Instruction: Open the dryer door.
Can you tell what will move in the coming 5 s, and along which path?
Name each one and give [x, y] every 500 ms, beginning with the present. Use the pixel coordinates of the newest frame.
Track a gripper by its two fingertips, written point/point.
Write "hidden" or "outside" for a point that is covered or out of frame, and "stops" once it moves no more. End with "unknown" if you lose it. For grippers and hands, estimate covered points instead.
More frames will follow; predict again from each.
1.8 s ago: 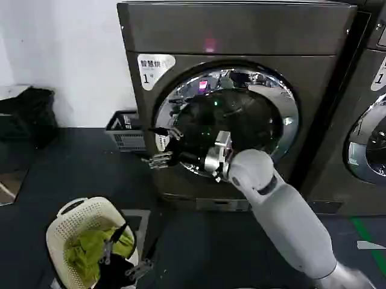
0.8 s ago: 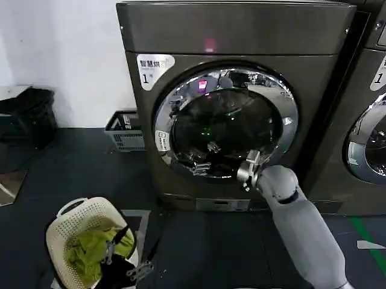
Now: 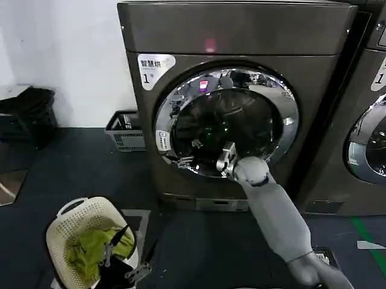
round chrome-rimmed glass dryer door: [226, 123] [226, 123] [226, 124] [227, 135] [234, 153] [244, 167] [249, 169] [254, 172] [276, 176] [309, 181] [343, 187]
left gripper: [128, 225]/[157, 240] [126, 223]/[154, 238] [124, 220]/[151, 235] [118, 214]/[144, 228] [111, 193]/[135, 203] [132, 173]/[150, 186] [168, 177]/[184, 196] [204, 181]/[218, 205] [239, 186]/[253, 213] [273, 191]/[288, 219] [307, 196]/[324, 226]
right gripper: [179, 140]/[163, 157] [173, 140]/[158, 158] [169, 144]/[155, 163] [173, 166]/[165, 190] [191, 204]/[193, 237] [221, 222]/[224, 259] [275, 201]/[270, 229] [329, 181]/[316, 199] outside outside outside

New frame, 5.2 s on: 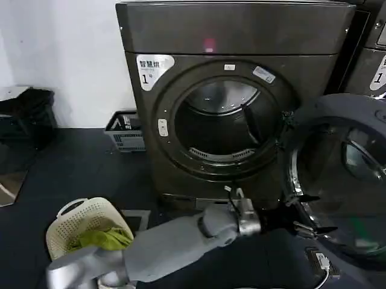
round chrome-rimmed glass dryer door: [356, 189] [365, 184] [369, 179] stops
left gripper: [320, 198]/[338, 228] [346, 194]/[366, 225] [337, 180]/[358, 207] [349, 177]/[374, 206] [294, 165]/[314, 193] [244, 169]/[259, 197] [196, 183]/[207, 211] [148, 197]/[154, 225] [105, 208]/[108, 237] [80, 222]/[79, 252] [66, 227]/[62, 257]

